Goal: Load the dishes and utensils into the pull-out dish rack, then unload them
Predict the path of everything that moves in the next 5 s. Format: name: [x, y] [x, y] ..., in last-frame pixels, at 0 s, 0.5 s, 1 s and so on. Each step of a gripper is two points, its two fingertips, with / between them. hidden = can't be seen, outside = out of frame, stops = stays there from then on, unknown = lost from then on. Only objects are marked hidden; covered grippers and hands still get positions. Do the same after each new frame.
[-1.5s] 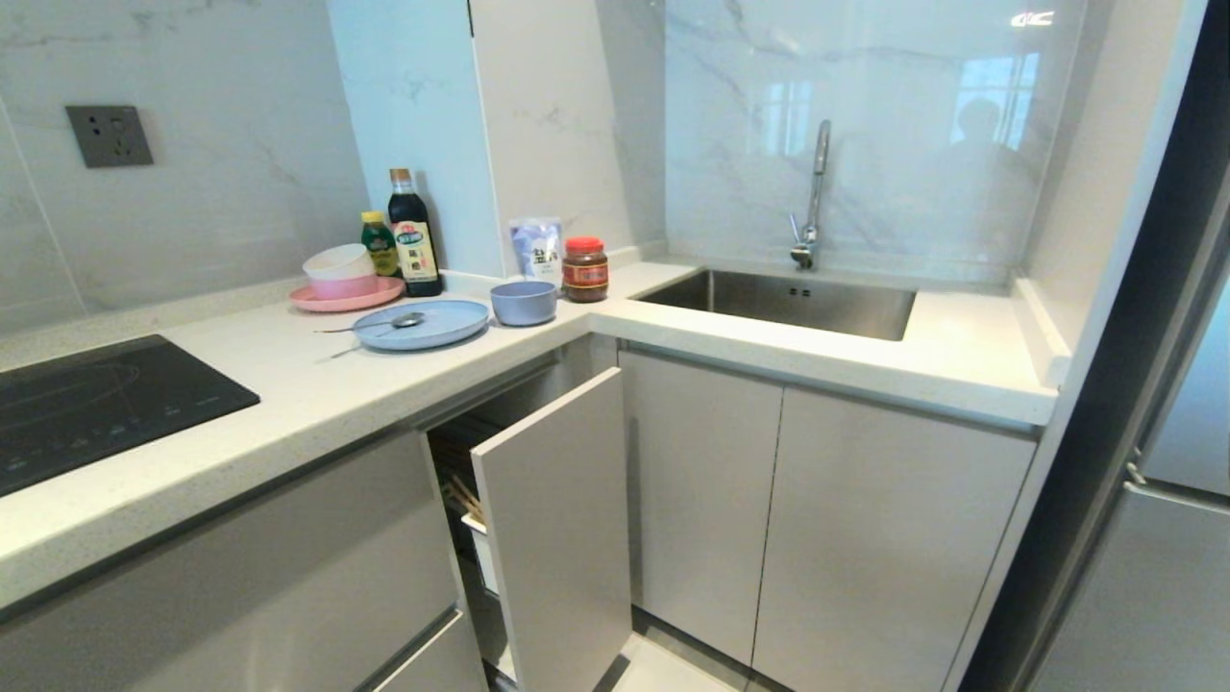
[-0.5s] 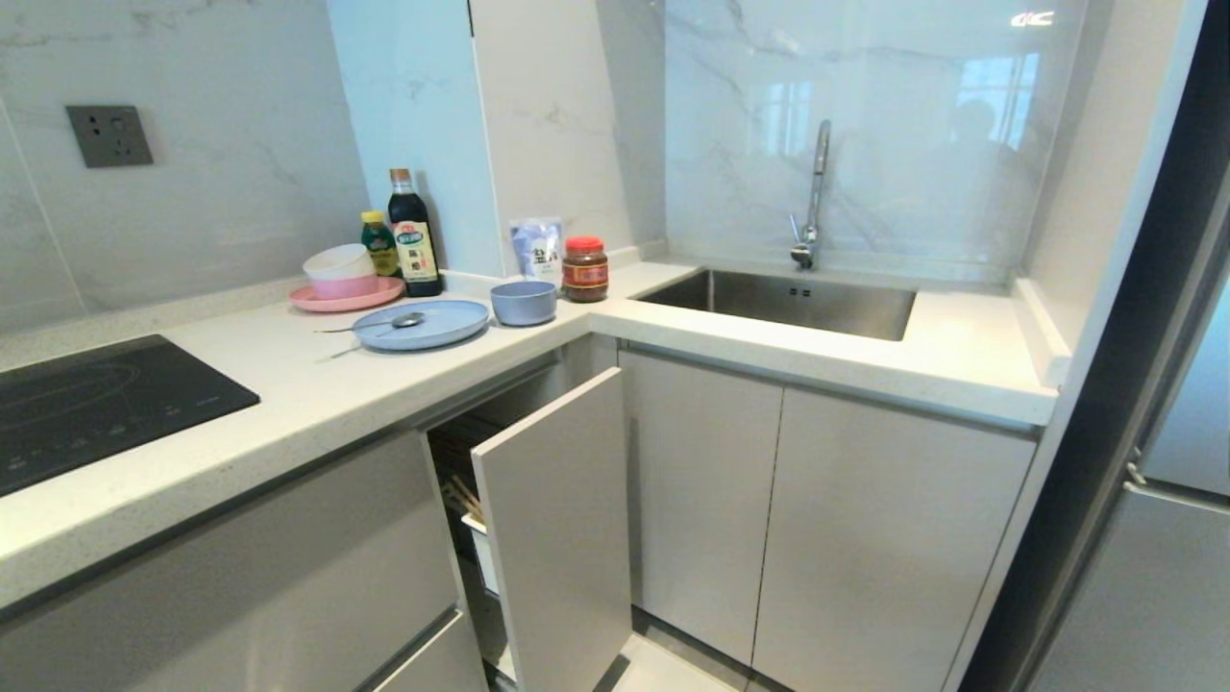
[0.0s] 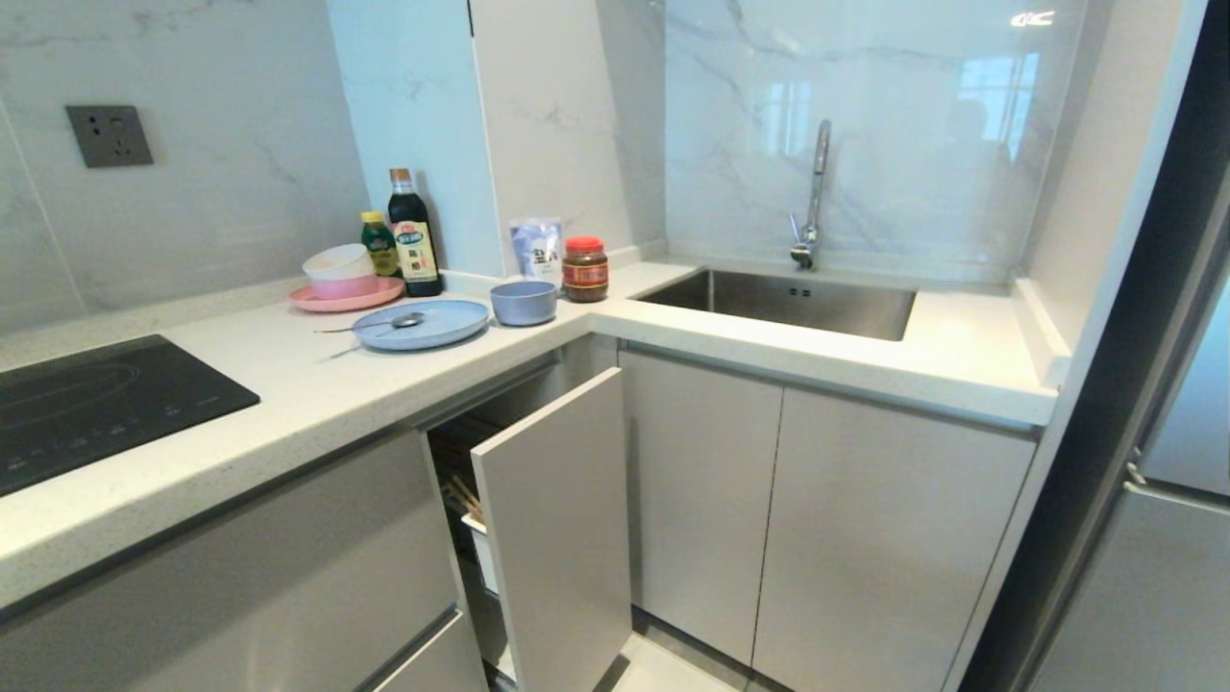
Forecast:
pull-out dish rack drawer: [534, 536] [534, 536] [534, 536] [534, 536] [534, 536] [534, 536] [534, 536] [534, 536] [548, 540] [573, 549] [606, 559]
robot's left gripper: outside outside outside outside [336, 235]/[338, 235] [453, 340]/[454, 340] [493, 391]/[494, 391] [509, 417]/[510, 417] [531, 434]/[533, 434] [576, 461]/[577, 461] [636, 502]/[637, 502]

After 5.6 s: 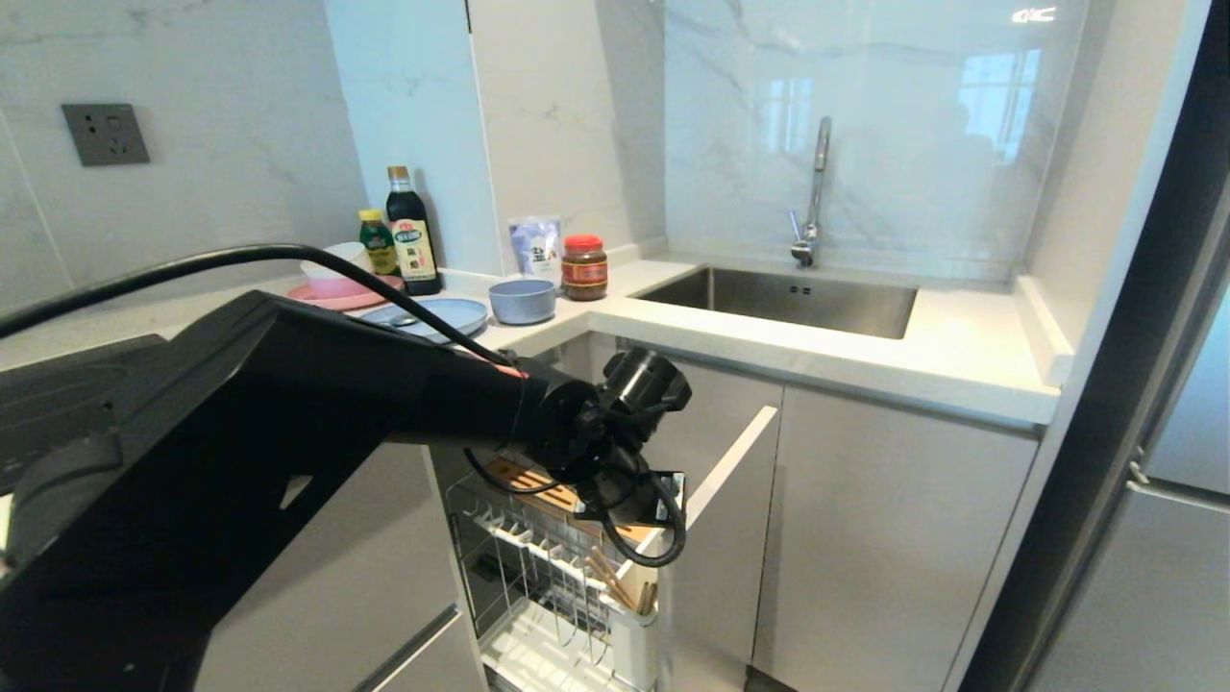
robot's left gripper: [655, 516]/[657, 516] [641, 482]/[642, 482] [545, 344]/[546, 343] [222, 160]/[224, 160] outside outside outside outside stops

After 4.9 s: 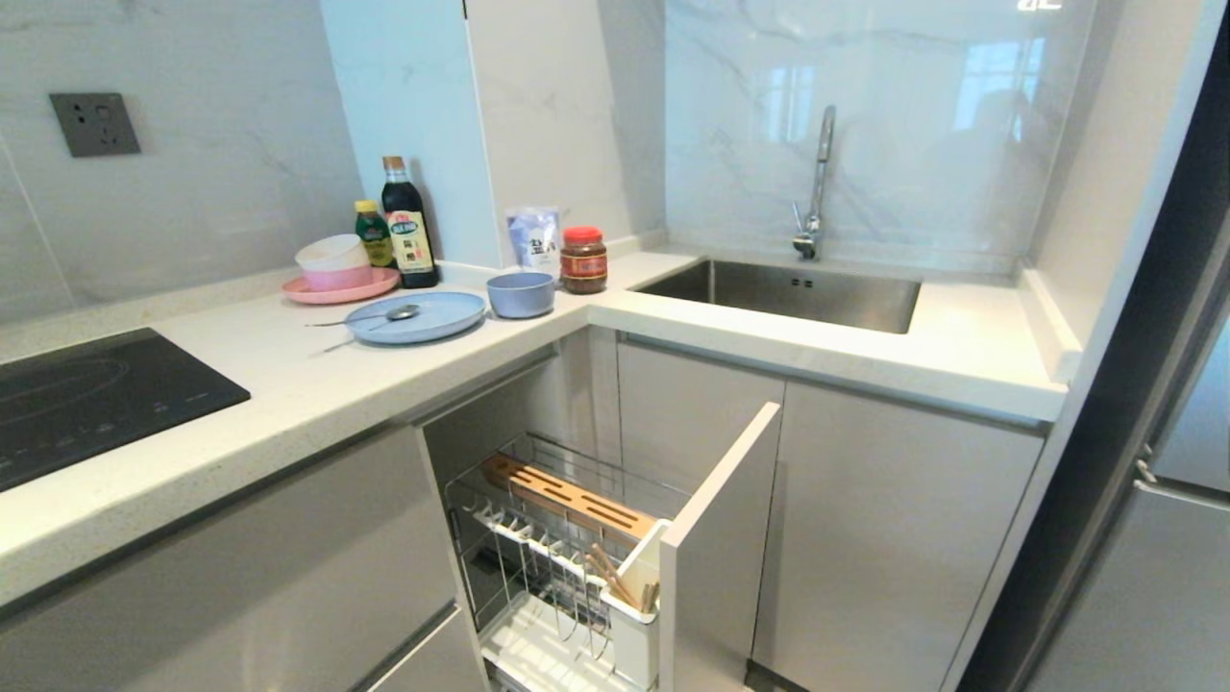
pull-out dish rack drawer: [623, 561] [621, 547] [619, 527] [614, 507] [609, 491] [605, 474] stops
metal spoon: [371, 317] [341, 285] [300, 252] [245, 210] [185, 169] [124, 129] [104, 115] stops
blue plate: [415, 317] [388, 285] [356, 250] [308, 210] [248, 169] [186, 127] [165, 113] stops

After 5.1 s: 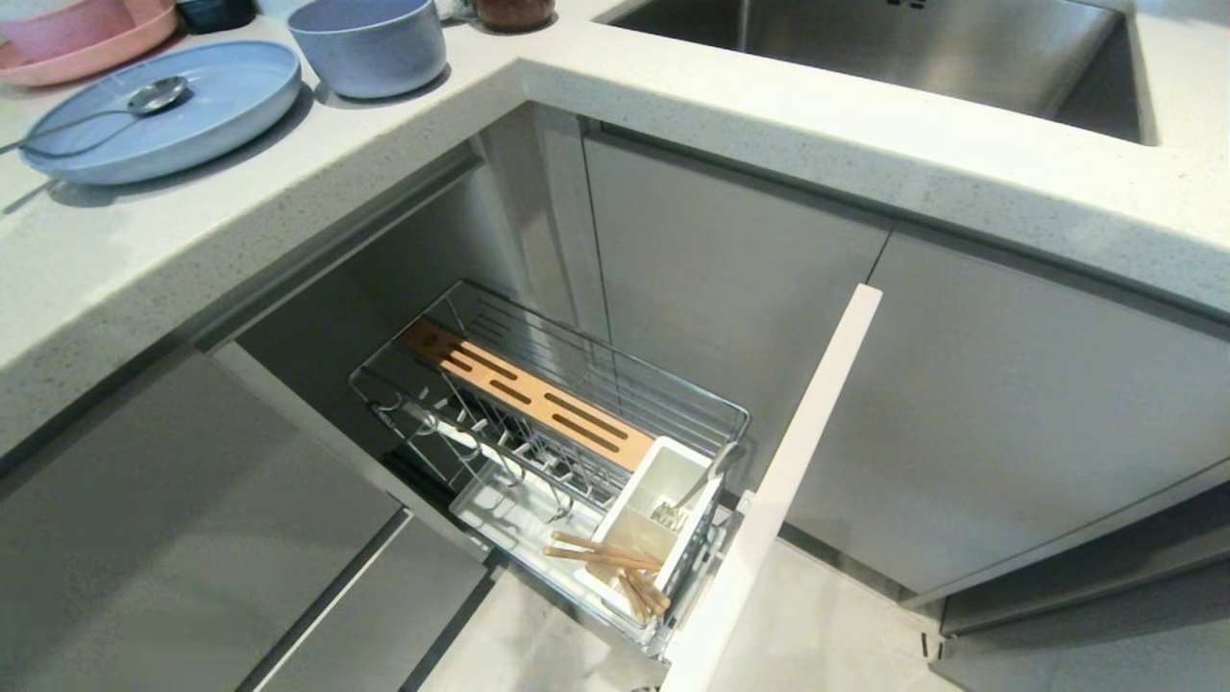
metal spoon: [102, 113] [100, 113] [100, 113] [100, 113] [100, 113] [100, 113] [106, 114] [117, 115] [128, 117] [140, 118] [140, 120]
robot's left gripper: outside outside outside outside/[32, 132] outside/[78, 138] outside/[109, 141] outside/[97, 128] [20, 121]/[145, 115] [54, 127]/[174, 124] [34, 116]/[159, 113] [28, 115]/[155, 113]

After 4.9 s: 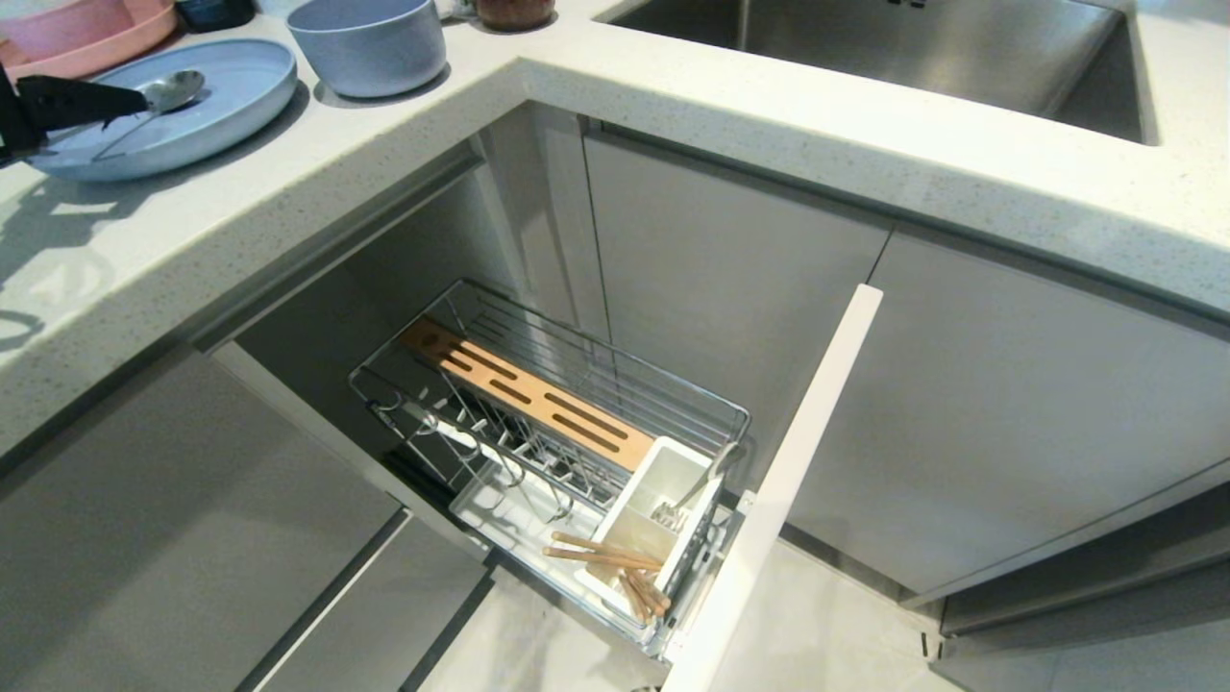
metal spoon: [142, 119] [135, 123] [129, 122] [124, 122] [112, 111] [79, 50] [144, 56] [384, 233] [544, 382] [596, 461] [613, 483]
blue plate: [160, 108] [158, 109] [146, 110] [134, 110] [123, 110] stops
robot's left gripper: [25, 113]/[152, 110] [42, 126]/[166, 124] [48, 133]/[173, 136] [80, 132]/[134, 133] [103, 129]/[106, 129] [40, 44]/[42, 43] [146, 41]/[148, 39] [404, 216]/[406, 215] [558, 382]/[560, 382] [605, 454]/[607, 454] [622, 489]/[625, 489]

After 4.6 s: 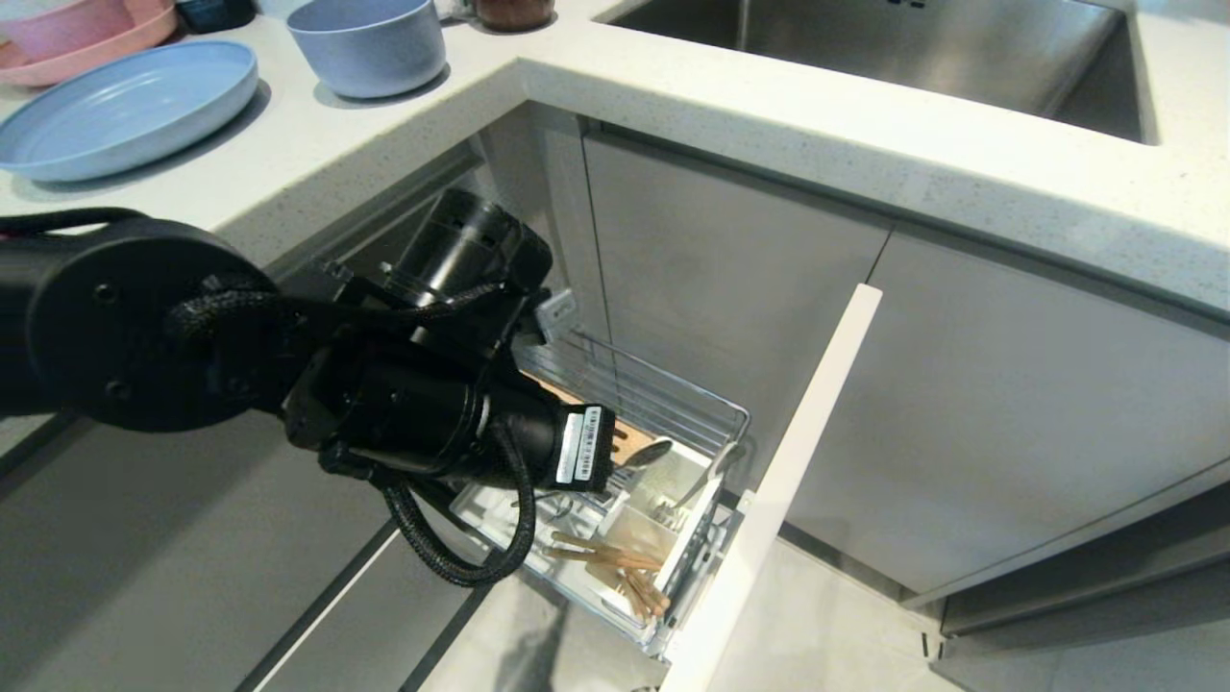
metal spoon: [603, 475] [616, 485] [628, 495] [642, 504] [659, 504] [668, 503] [682, 500] stops
robot's left gripper: [608, 467]/[610, 467] [625, 492]/[627, 492] [638, 498]/[640, 499] [647, 494]/[649, 494] [659, 497]/[661, 497] [662, 501]/[664, 501] [640, 497]/[688, 502] [616, 477]/[695, 481] [585, 421]/[656, 418] [550, 339]/[552, 339] [408, 113]/[410, 112]

